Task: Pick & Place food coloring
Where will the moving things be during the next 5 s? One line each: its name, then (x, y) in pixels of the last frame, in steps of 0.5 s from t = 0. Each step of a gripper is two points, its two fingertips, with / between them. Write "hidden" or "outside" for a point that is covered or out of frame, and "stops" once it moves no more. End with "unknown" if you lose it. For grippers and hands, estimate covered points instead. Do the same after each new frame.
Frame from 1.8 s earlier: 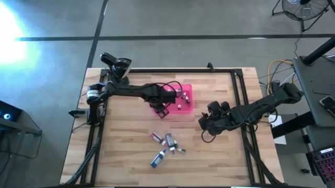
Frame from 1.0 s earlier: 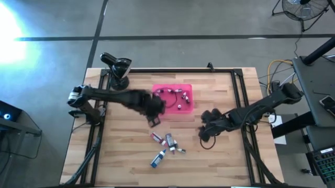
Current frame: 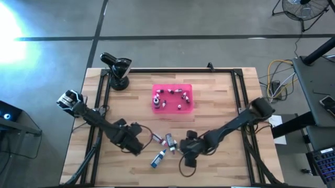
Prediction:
small green food coloring bottle: (181, 150) hidden hidden (184, 111) hidden hidden (186, 101) stops
small pink food coloring bottle: (179, 107) (179, 107) (179, 107) (177, 108) (173, 110) stops
robot's right gripper: (183, 154)/(183, 147) (180, 154)/(181, 149) (183, 144)/(184, 142) (182, 101)/(185, 98) (186, 118)/(187, 110) (180, 138)/(184, 133) (172, 144)/(177, 141) (172, 145)/(176, 142) (177, 144)/(178, 143) (176, 118)/(177, 117) (175, 100)/(182, 96)

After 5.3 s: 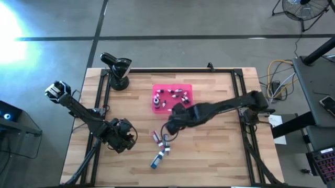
large black food coloring bottle: (166, 144) (166, 144) hidden hidden hidden hidden (196, 149) (209, 163) (212, 166) (214, 168) (211, 168)
robot's right gripper: (173, 122)/(180, 117) (169, 142)/(175, 139) (164, 151)/(170, 148) (169, 149)/(174, 147) (170, 149)/(173, 147) (183, 151)/(185, 148) (198, 156)/(201, 153) (214, 172)/(217, 169) (219, 174)/(223, 171) (218, 174)/(222, 168) (214, 172)/(219, 165)

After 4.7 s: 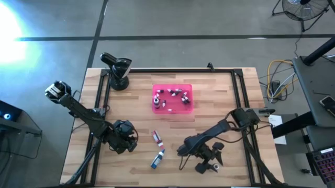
robot's right gripper: (218, 172)/(223, 166) (207, 172)/(213, 165) (209, 170)/(215, 164) (211, 174)/(214, 164) (208, 171)/(210, 161) (209, 171)/(210, 163) (210, 170)/(211, 164) (203, 162)/(205, 158) (184, 111)/(186, 108) (183, 100)/(185, 98) (181, 108)/(183, 106)

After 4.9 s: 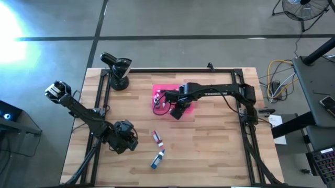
large blue food coloring bottle: (158, 159) (158, 159) (158, 159) (158, 159) (158, 159) (158, 159) (158, 159) (158, 159) (154, 156) (150, 153) (150, 153)
robot's right gripper: (181, 108)/(183, 105) (183, 109)/(185, 106) (184, 110)/(188, 104) (182, 124)/(184, 115) (169, 153)/(164, 145) (162, 159)/(157, 153) (165, 158)/(159, 153) (165, 155)/(161, 151) (161, 154)/(160, 152) (158, 155)/(156, 148) (156, 158)/(155, 149)

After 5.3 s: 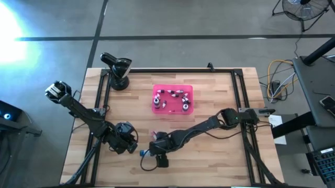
large blue food coloring bottle: (150, 153) (150, 152) (150, 152) (163, 148) (179, 144) (198, 152) (209, 157) hidden hidden hidden hidden
robot's right gripper: (156, 157)/(156, 149) (155, 155)/(156, 147) (156, 153)/(156, 147) (156, 151)/(156, 148) (188, 148)/(189, 144) (204, 160)/(206, 158) (211, 153)/(212, 152) (208, 155)/(210, 153) (220, 169)/(226, 163) (220, 163)/(228, 161) (221, 164)/(227, 162)

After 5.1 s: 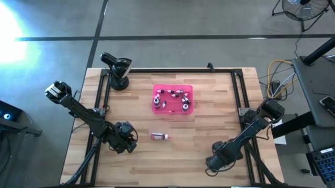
large blue food coloring bottle: hidden hidden (236, 170) (231, 171) (227, 171) (225, 175) stops
robot's left gripper: (134, 137)/(137, 141) (134, 138)/(137, 141) (135, 137)/(138, 141) (135, 136)/(138, 140) (135, 136)/(138, 140) (135, 136)/(138, 140) (135, 136)/(138, 140) (136, 137)/(139, 140) (142, 140)/(144, 143) (144, 140)/(147, 141) (145, 138)/(147, 140)
robot's right gripper: (221, 164)/(226, 162) (227, 168)/(231, 167) (241, 175)/(245, 172) (232, 179)/(236, 176) (228, 176)/(232, 174) (228, 176)/(233, 173) (224, 174)/(228, 172) (221, 172)/(224, 169) (213, 161)/(214, 158) (227, 159)/(226, 153) (243, 177)/(241, 169)

